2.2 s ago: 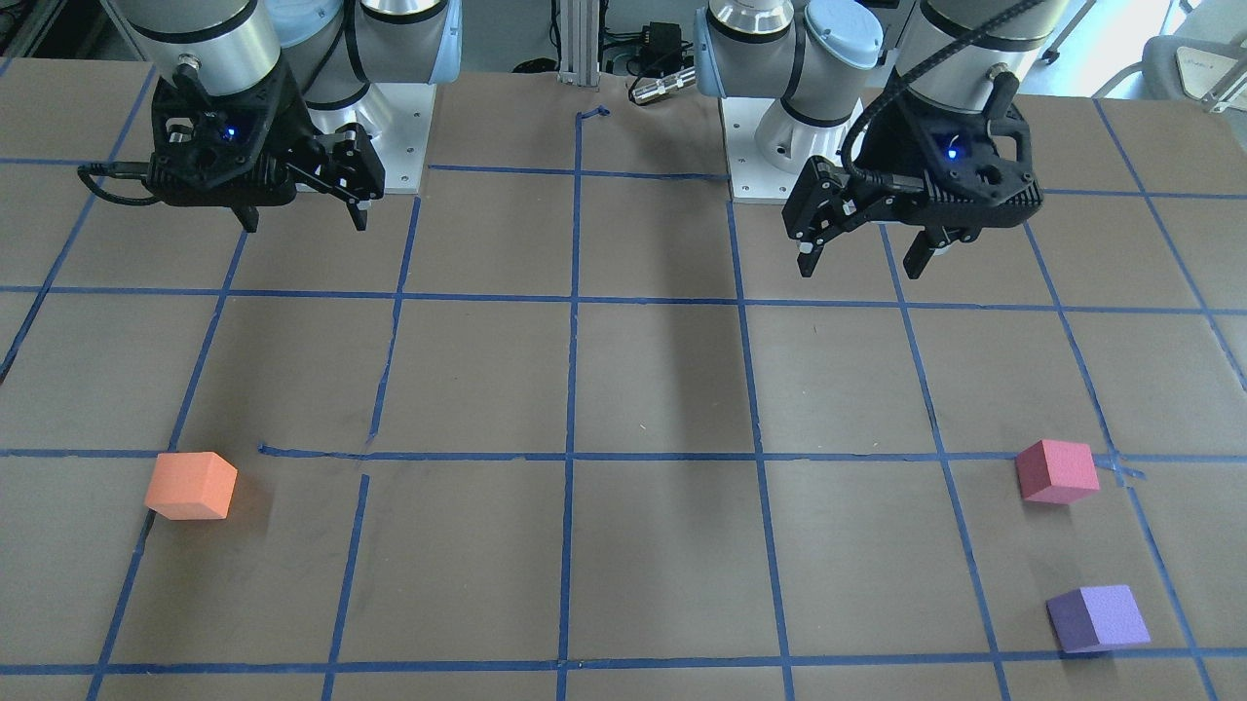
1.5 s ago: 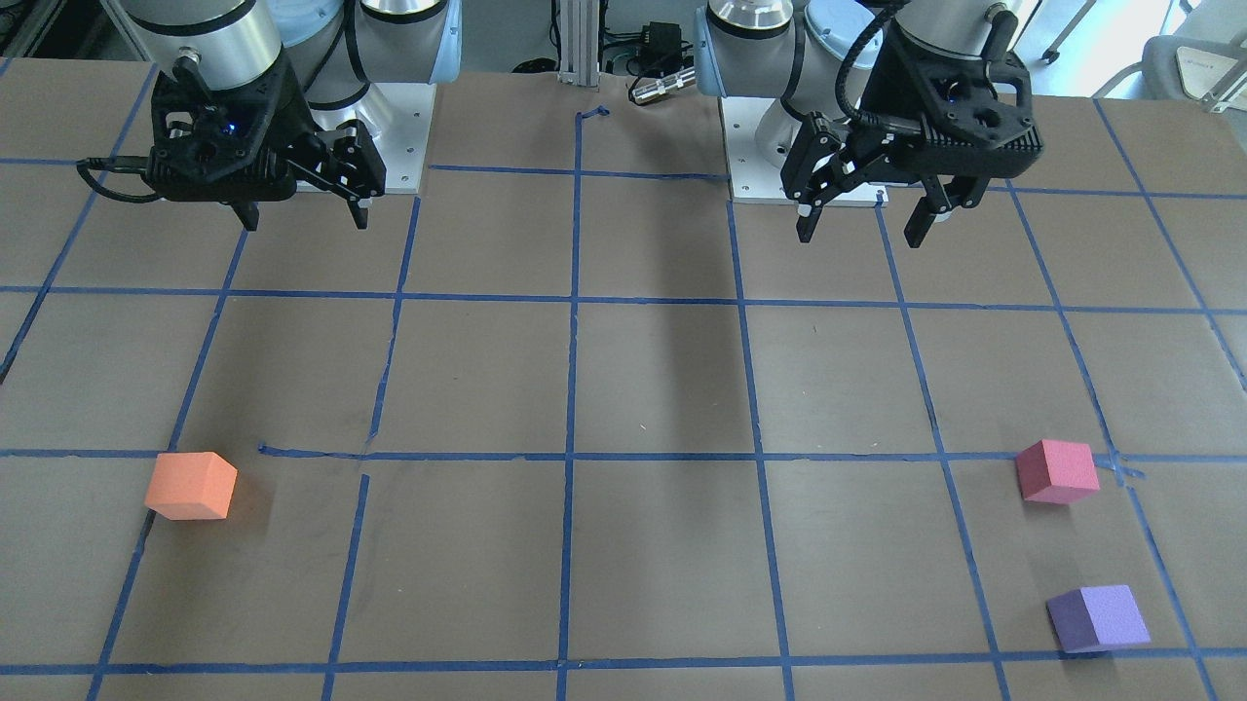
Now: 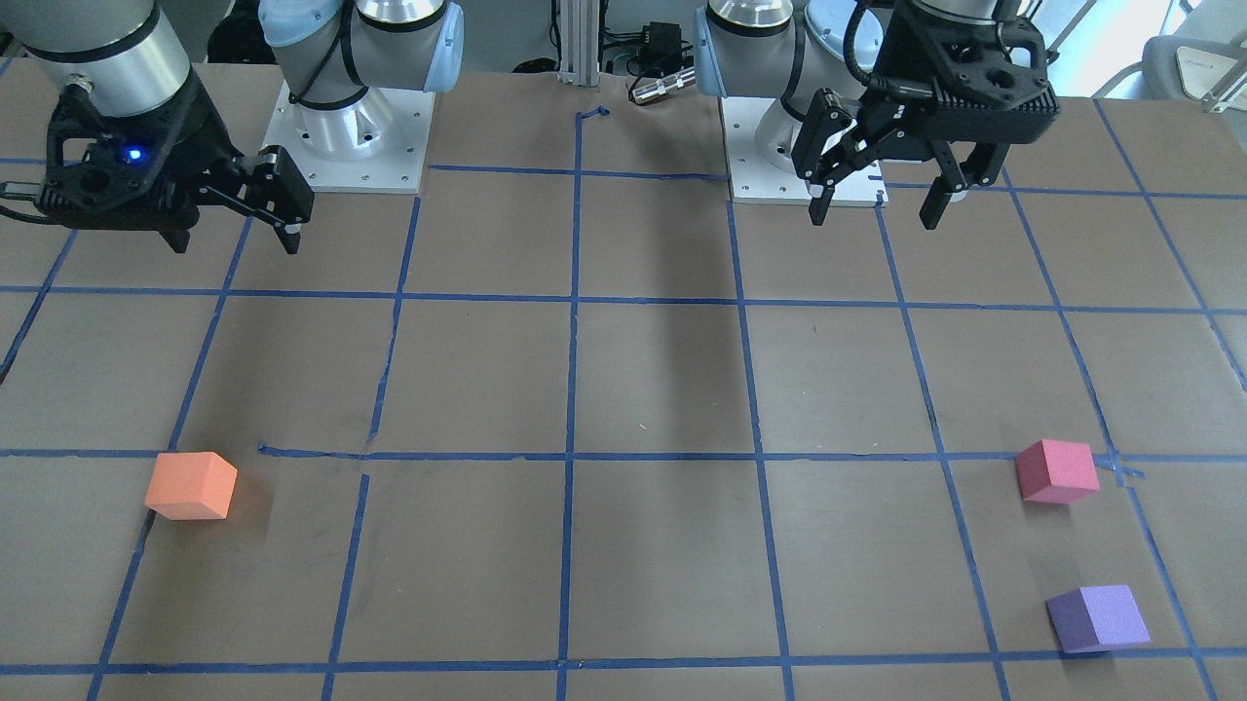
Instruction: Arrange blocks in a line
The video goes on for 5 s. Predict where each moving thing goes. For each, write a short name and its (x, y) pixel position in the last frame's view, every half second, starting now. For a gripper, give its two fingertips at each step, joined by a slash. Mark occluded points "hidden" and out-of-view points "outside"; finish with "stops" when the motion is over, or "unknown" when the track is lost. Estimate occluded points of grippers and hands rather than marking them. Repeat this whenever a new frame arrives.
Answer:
orange block: (191, 485) (191, 485) (191, 485) (191, 485) (191, 485) (191, 485) (191, 485) (187, 487) (183, 490) (238, 490) (351, 489)
robot's left gripper: (921, 224)/(820, 222) (921, 223)/(821, 220) (916, 219)/(819, 218) (917, 221)/(820, 220) (921, 202)/(823, 201) (922, 226)/(825, 226) (930, 257)/(835, 259) (917, 268)/(826, 270) (914, 268)/(823, 271) (919, 261)/(827, 264) (922, 274)/(830, 277)
robot's right gripper: (288, 249)/(185, 247) (203, 310)/(103, 301) (167, 383)/(65, 385) (190, 450)/(97, 458) (204, 465)/(119, 473) (206, 473)/(124, 479) (215, 475)/(135, 481) (228, 480)/(152, 487) (214, 491)/(162, 493) (228, 485)/(178, 484) (356, 486)/(304, 481)

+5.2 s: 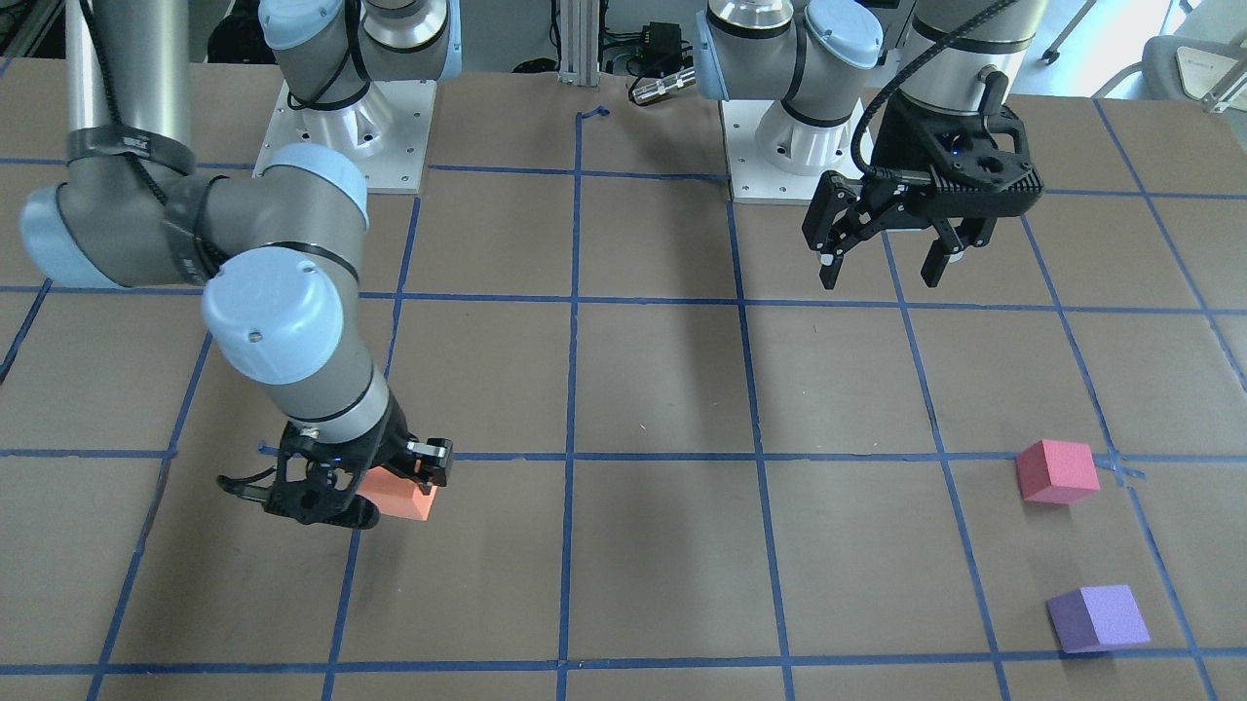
orange block: (397, 489) (473, 514) (549, 539) (588, 551) (594, 551) stops
robot's right gripper: (419, 486)/(369, 478) (554, 503)/(504, 498) (601, 529)/(551, 528) (620, 550)/(572, 552) (628, 551)/(580, 554) (628, 552)/(580, 554) (642, 549)/(567, 548) (644, 517)/(563, 513) (563, 427)/(468, 426) (402, 315)/(299, 317) (371, 285)/(277, 284)

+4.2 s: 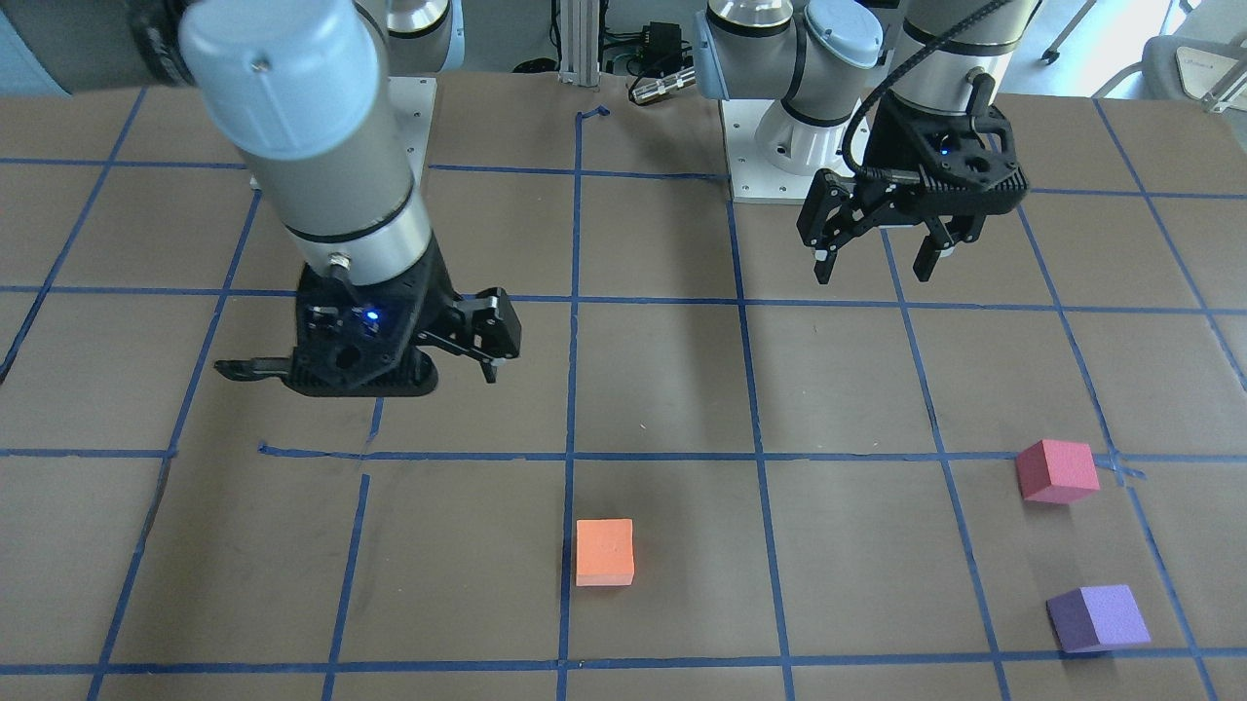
orange block: (604, 551) (604, 551) (604, 551) (604, 551) (604, 551) (604, 551) (604, 551) (614, 550) (678, 543) (763, 529) (916, 494)
robot's left gripper: (914, 279)/(824, 282) (909, 284)/(821, 287) (915, 314)/(825, 318) (888, 431)/(793, 434) (787, 537)/(697, 548) (699, 572)/(617, 588) (651, 569)/(574, 585) (636, 558)/(567, 574) (632, 557)/(587, 569) (788, 531)/(739, 543) (1014, 467)/(965, 474)
robot's right gripper: (479, 369)/(377, 370) (374, 283)/(276, 284) (365, 288)/(270, 286) (354, 276)/(255, 273) (359, 245)/(261, 243) stops

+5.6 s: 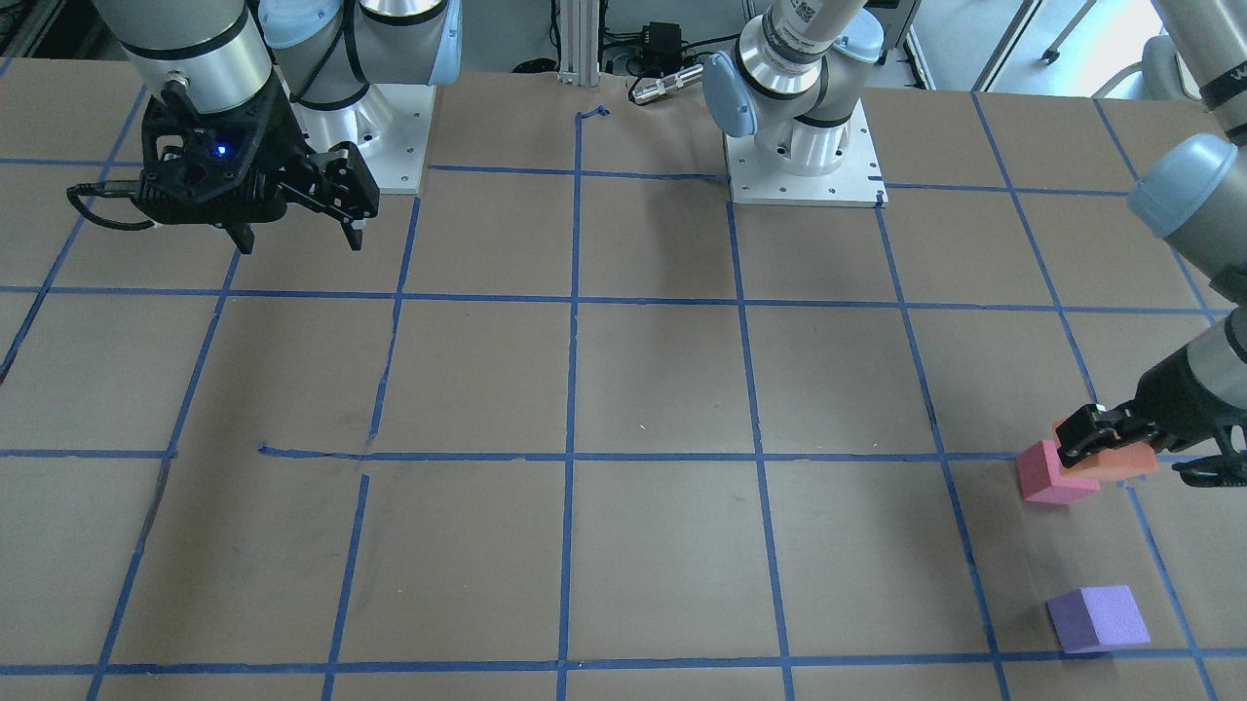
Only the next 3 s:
orange block: (1105, 450) (1103, 489) (1097, 510) (1091, 525) (1082, 529) (1073, 533) (1072, 534)
robot's left gripper: (1109, 457)/(1064, 458) (1111, 499)/(1067, 501) (1103, 527)/(1060, 529) (1096, 539)/(1054, 541) (1087, 541)/(1044, 544) (1117, 489)/(1046, 491) (1048, 358)/(963, 353)

